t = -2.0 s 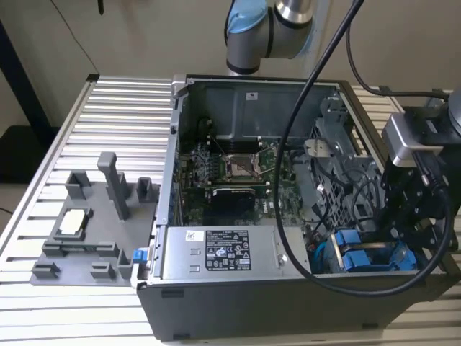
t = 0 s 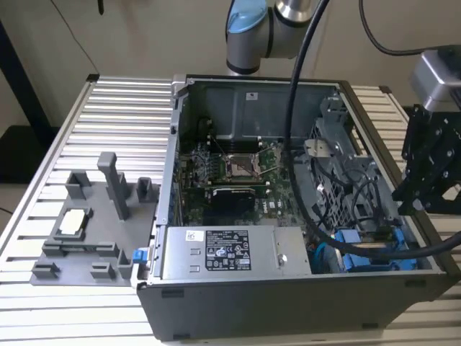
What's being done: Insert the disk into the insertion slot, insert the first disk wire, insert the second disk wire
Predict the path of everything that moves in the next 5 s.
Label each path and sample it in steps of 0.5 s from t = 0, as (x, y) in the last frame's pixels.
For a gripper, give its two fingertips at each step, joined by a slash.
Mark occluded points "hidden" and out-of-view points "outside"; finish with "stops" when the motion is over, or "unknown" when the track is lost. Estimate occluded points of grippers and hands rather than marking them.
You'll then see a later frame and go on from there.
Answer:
gripper: (387, 196)/(390, 206) (389, 193)/(393, 203) (387, 188)/(390, 198) (382, 181)/(385, 190) (381, 177)/(384, 186) (373, 177)/(376, 186) (359, 177)/(361, 186) (344, 177)/(347, 186) (333, 178)/(335, 187) (331, 180)/(334, 189) (332, 181)/(335, 190)

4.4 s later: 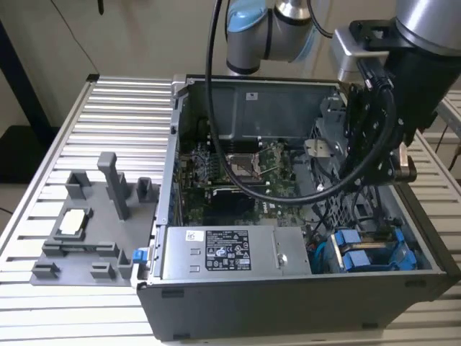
gripper: (331, 180)/(334, 188) (331, 181)/(334, 190) (330, 182)/(333, 190) (327, 182)/(331, 191) (328, 184)/(331, 192) (329, 184)/(332, 193) (329, 185)/(332, 192) (330, 186)/(331, 190) (330, 188)/(332, 192) (334, 195)/(336, 198) (338, 201)/(340, 205)

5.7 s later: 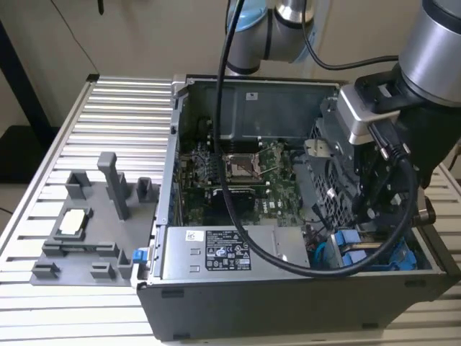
black disk wire with connector: (342, 186) (344, 187) (345, 188) (347, 189) (349, 190) (350, 190) stops
gripper: (344, 207)/(346, 211) (350, 209)/(352, 213) (353, 209)/(355, 213) (353, 210)/(355, 213) (355, 210)/(356, 214) (359, 213)/(360, 217) (359, 214)/(360, 217) (358, 215)/(360, 219) (357, 218)/(359, 221) stops

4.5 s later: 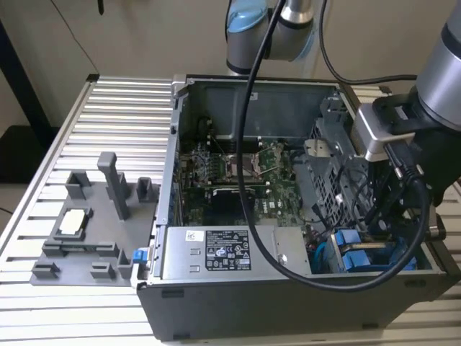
gripper: (356, 217)/(357, 220) (356, 217)/(357, 220) (356, 218)/(357, 222) (356, 220)/(357, 223) (355, 220)/(356, 223) (355, 220)/(356, 223) (354, 221)/(355, 224) (354, 221)/(356, 225) (355, 217)/(358, 224) (362, 208)/(365, 215) (368, 199)/(371, 207)

